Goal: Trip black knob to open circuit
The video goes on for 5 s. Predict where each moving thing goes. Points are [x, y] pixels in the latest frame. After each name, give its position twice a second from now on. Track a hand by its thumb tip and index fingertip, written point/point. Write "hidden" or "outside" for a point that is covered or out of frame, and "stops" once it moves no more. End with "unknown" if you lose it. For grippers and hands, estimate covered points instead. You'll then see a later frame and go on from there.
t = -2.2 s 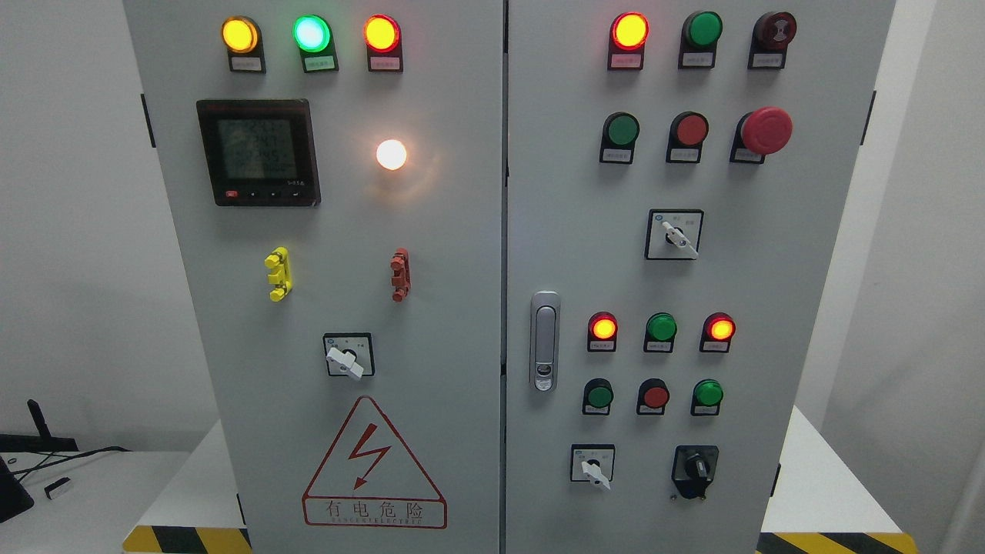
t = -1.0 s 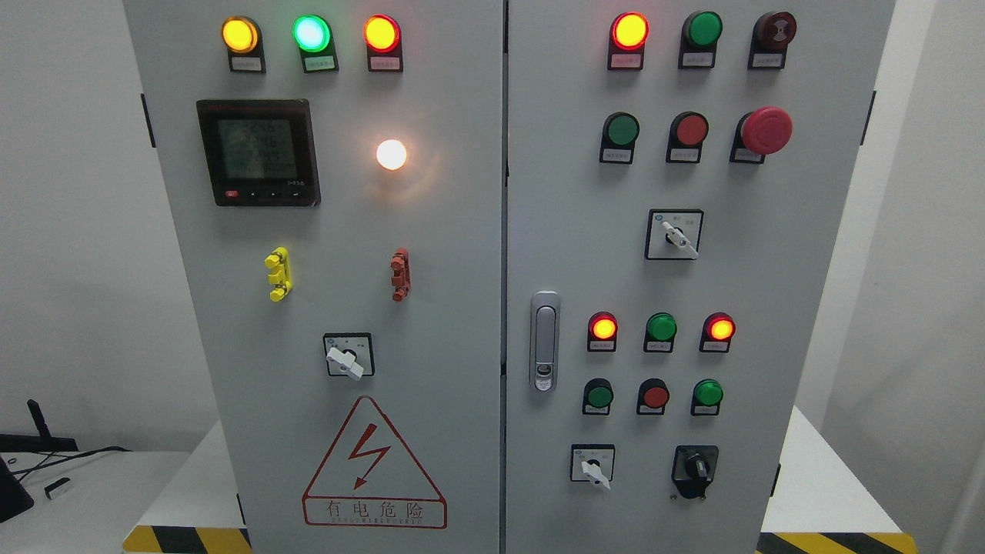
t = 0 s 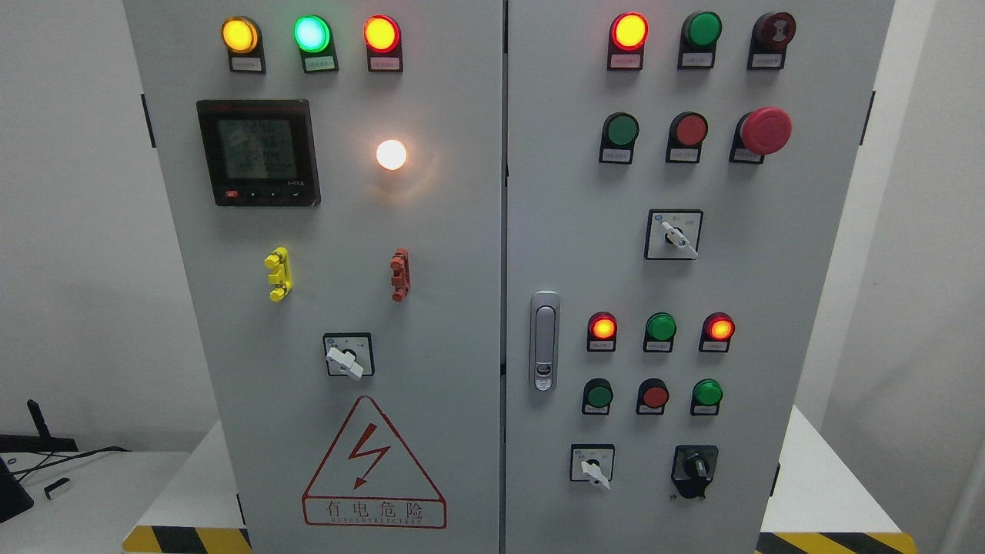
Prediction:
robot hand: outside outside outside outside outside outside outside outside outside [736, 544]/[768, 527] [719, 532]/[746, 521]

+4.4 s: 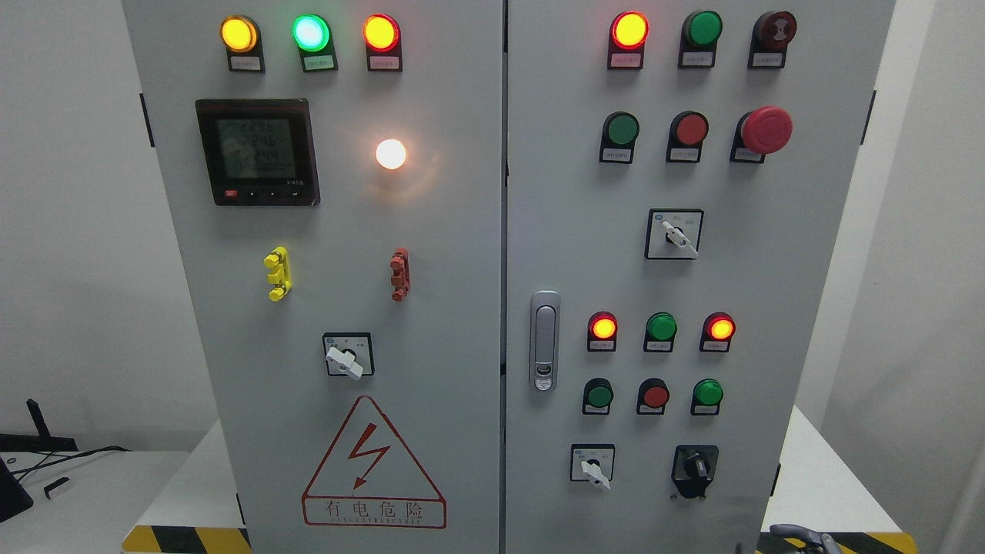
robot hand: [739, 546]/[773, 528] [722, 534]/[750, 522] [705, 522]/[728, 516] [698, 511]/[721, 505] [695, 504]/[718, 497] [692, 497]/[715, 490] [688, 491]/[713, 483] stops

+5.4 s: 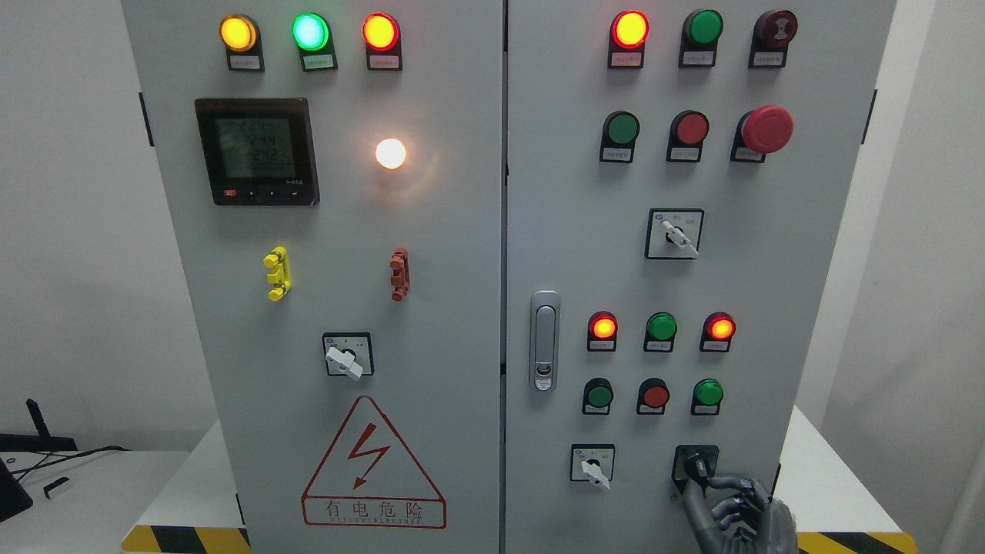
robot hand: [689, 483]/[709, 480] [689, 482]/[708, 482] [689, 480]/[706, 480] [688, 479]/[705, 483] [687, 477]/[705, 482] [686, 476]/[704, 482] [684, 475]/[701, 483] [678, 474]/[696, 483] [673, 474]/[693, 482] stops

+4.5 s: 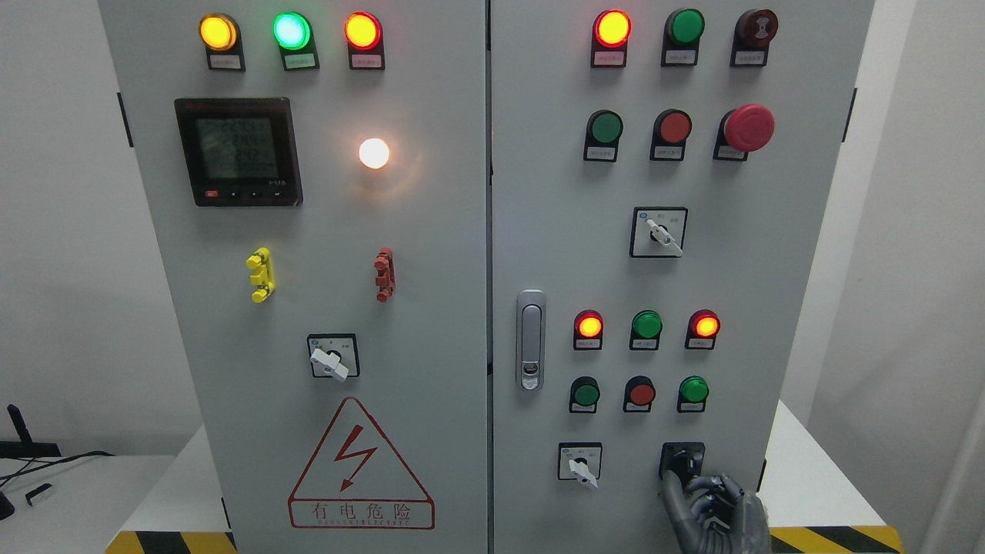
black rotary knob: [683, 468] [681, 467] [678, 467] [676, 466] [673, 466] [671, 465] stops
robot hand: [668, 472]/[688, 483] [666, 472]/[686, 482] [664, 471]/[685, 480] [662, 471]/[683, 479] [659, 470]/[681, 479] [655, 470]/[678, 479] [652, 469]/[677, 478] stops

